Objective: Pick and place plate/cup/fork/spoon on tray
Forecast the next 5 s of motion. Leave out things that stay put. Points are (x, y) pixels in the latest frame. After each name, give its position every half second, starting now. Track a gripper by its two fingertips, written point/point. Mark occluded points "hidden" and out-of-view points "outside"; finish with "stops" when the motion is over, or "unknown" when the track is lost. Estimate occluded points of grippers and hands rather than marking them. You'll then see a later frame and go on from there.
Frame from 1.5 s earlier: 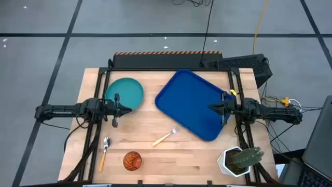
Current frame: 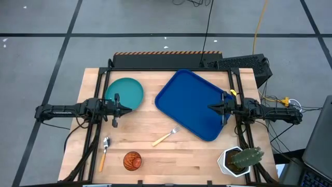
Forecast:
robot's left gripper: (132, 110)/(132, 111) (132, 110)/(132, 111) (132, 110)/(132, 111) (132, 109)/(132, 110) (121, 100)/(120, 101) (126, 92)/(126, 94) (133, 87)/(135, 93) (135, 88)/(138, 93) (135, 89)/(138, 94) (135, 90)/(137, 95) (134, 91)/(136, 96)
robot's right gripper: (207, 108)/(207, 108) (207, 108)/(207, 108) (207, 107)/(207, 107) (208, 106)/(208, 106) (223, 94)/(223, 93) (202, 89)/(204, 83) (187, 109)/(188, 104) (184, 123)/(185, 117) (200, 110)/(202, 104) (181, 126)/(182, 120) (170, 137)/(168, 131)

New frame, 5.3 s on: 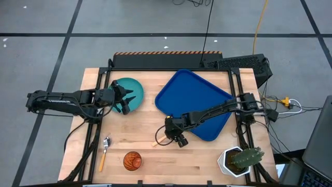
fork with wooden handle: (166, 137) (166, 137) (166, 137) (167, 137) (170, 137) (173, 137) stops
robot's right gripper: (171, 139)/(168, 134) (168, 136)/(166, 131) (169, 137)/(167, 133) (169, 135)/(168, 132) (165, 131)/(165, 131) (178, 124)/(178, 124) (176, 125)/(176, 124) (178, 138)/(178, 132) (176, 142)/(176, 137) (176, 140)/(176, 135) (176, 137)/(177, 134)

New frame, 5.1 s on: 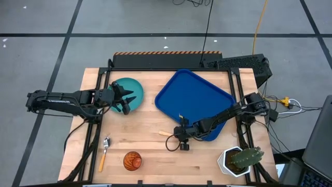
fork with wooden handle: (174, 136) (173, 135) (175, 129) (198, 119) (208, 114) (215, 118) (216, 116) (217, 115) stops
robot's right gripper: (177, 137)/(177, 135) (177, 133)/(177, 132) (178, 131)/(178, 131) (201, 117)/(200, 117) (211, 113)/(211, 112) (216, 117)/(216, 116) (218, 115)/(217, 114) (220, 115)/(220, 114) (219, 114)/(218, 114) (219, 114)/(217, 113) (217, 112)/(215, 109)

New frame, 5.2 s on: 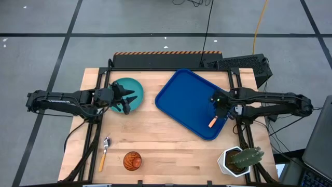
fork with wooden handle: (218, 115) (218, 115) (218, 115) (218, 115) (218, 115) (218, 115) (218, 115) (217, 118) (215, 120) (215, 122) (213, 123)
blue tray: (195, 104) (195, 104) (195, 104) (195, 104) (195, 104) (195, 104) (195, 104) (193, 107) (191, 111) (188, 115) (184, 120)
robot's right gripper: (216, 111)/(213, 109) (203, 107)/(203, 103) (208, 90)/(209, 88) (212, 87)/(213, 85) (212, 88)/(213, 86) (214, 88)/(216, 86) (216, 91)/(218, 88) (217, 91)/(218, 88) (213, 96)/(213, 93) (209, 97)/(209, 94) (199, 97)/(199, 94)

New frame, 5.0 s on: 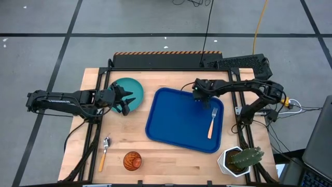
robot's right gripper: (199, 97)/(199, 94) (197, 92)/(198, 88) (219, 103)/(220, 101) (225, 114)/(227, 112) (223, 115)/(225, 114) (220, 114)/(226, 113) (220, 115)/(225, 115) (220, 115)/(224, 115) (220, 117)/(224, 116) (219, 118)/(223, 118) (218, 115)/(222, 115)

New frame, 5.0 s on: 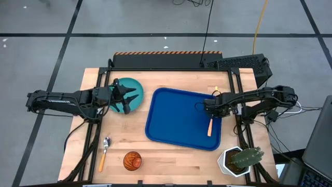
fork with wooden handle: (211, 121) (209, 118) (205, 117) (203, 117) stops
blue tray: (184, 119) (181, 119) (179, 118) (177, 118) stops
robot's left gripper: (137, 89)/(139, 95) (137, 89)/(139, 95) (137, 89)/(139, 95) (137, 89)/(139, 95) (137, 89)/(139, 95) (137, 89)/(139, 95) (137, 89)/(139, 94) (133, 83)/(136, 87) (126, 94)/(129, 98) (123, 106)/(124, 111) (128, 108)/(128, 113)
robot's right gripper: (218, 115)/(222, 115) (213, 113)/(217, 111) (210, 111)/(213, 110) (208, 111)/(211, 110) (208, 112)/(211, 112) (207, 111)/(210, 111) (208, 110)/(211, 110) (184, 99)/(185, 96) (184, 95)/(186, 91) (187, 99)/(188, 95) (189, 97)/(191, 94)

